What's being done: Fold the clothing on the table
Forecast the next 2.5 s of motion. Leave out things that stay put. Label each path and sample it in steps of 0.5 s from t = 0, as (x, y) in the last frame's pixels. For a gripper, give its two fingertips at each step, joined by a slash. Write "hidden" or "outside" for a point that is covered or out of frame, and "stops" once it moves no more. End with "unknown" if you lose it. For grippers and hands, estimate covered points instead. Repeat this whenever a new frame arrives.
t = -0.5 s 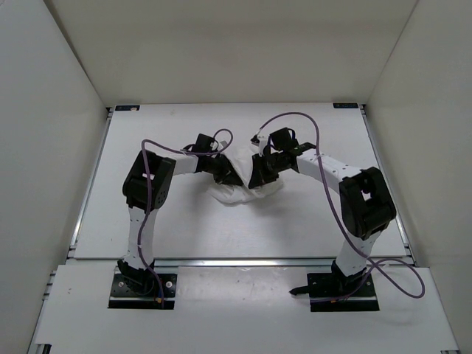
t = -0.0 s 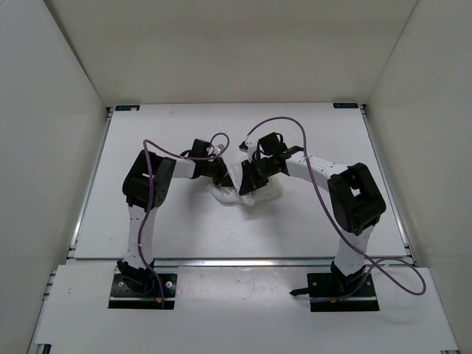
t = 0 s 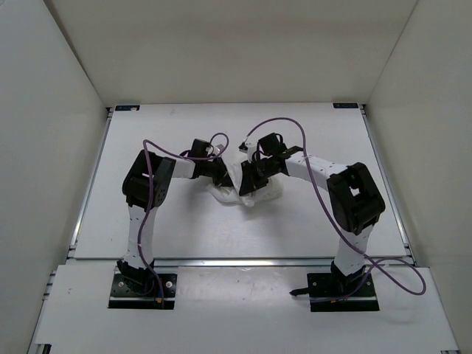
robot's left gripper: (241, 185)/(241, 185) (230, 180)/(233, 173) (212, 156)/(220, 147) (243, 182)/(243, 182) (229, 198)/(229, 198) (219, 192)/(222, 191)
robot's right gripper: (240, 195)/(240, 195) (239, 161)/(246, 157) (259, 175)/(259, 175) (245, 190)/(245, 190) (270, 166)/(270, 166) (268, 180)/(270, 180)

